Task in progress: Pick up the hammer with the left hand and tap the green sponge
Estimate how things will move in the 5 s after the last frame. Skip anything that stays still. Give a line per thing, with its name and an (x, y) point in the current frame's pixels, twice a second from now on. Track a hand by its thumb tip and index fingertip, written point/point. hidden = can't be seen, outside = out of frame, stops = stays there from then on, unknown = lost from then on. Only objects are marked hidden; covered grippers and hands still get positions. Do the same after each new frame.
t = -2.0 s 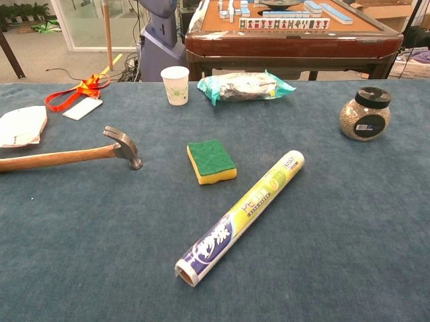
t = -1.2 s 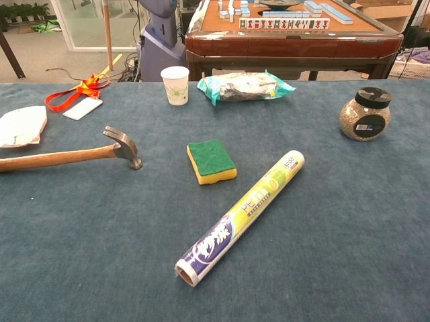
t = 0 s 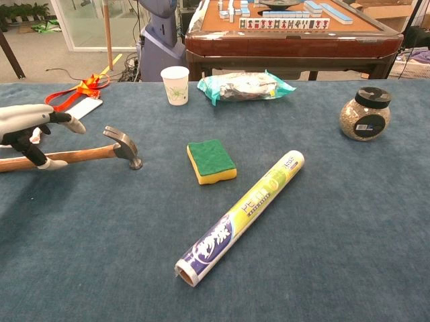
claw hammer with wooden handle: (74, 156) (74, 156) (74, 156) (74, 156) (74, 156) (73, 156) (73, 154) (75, 150) (81, 141) (93, 127) (109, 113)
left robot hand: (67, 163)/(85, 132) (75, 167)/(90, 140) (79, 166)/(94, 146) (84, 164)/(99, 148) (85, 163)/(96, 148) (83, 161)/(91, 149) (84, 159)/(92, 147) (85, 154)/(92, 143) (92, 145)/(97, 135) (104, 131)/(110, 120) (119, 117)/(127, 106)

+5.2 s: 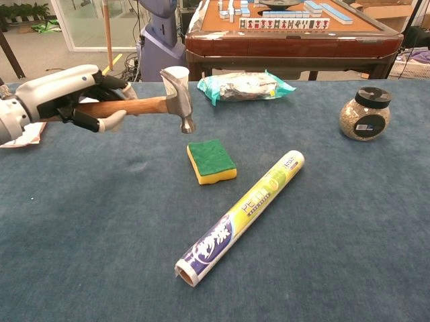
claw hammer with wooden handle: (116, 107) (128, 107) (135, 112) (140, 114) (145, 111) (144, 110) (126, 118) (102, 136) (112, 151) stops
left robot hand: (126, 112)/(135, 100) (139, 113)/(150, 101) (151, 120)/(161, 109) (161, 122)/(169, 111) (166, 118)/(174, 107) (164, 117)/(172, 105) (144, 126)/(154, 115) (122, 144)/(130, 134) (114, 147)/(134, 111) (32, 131)/(50, 89) outside

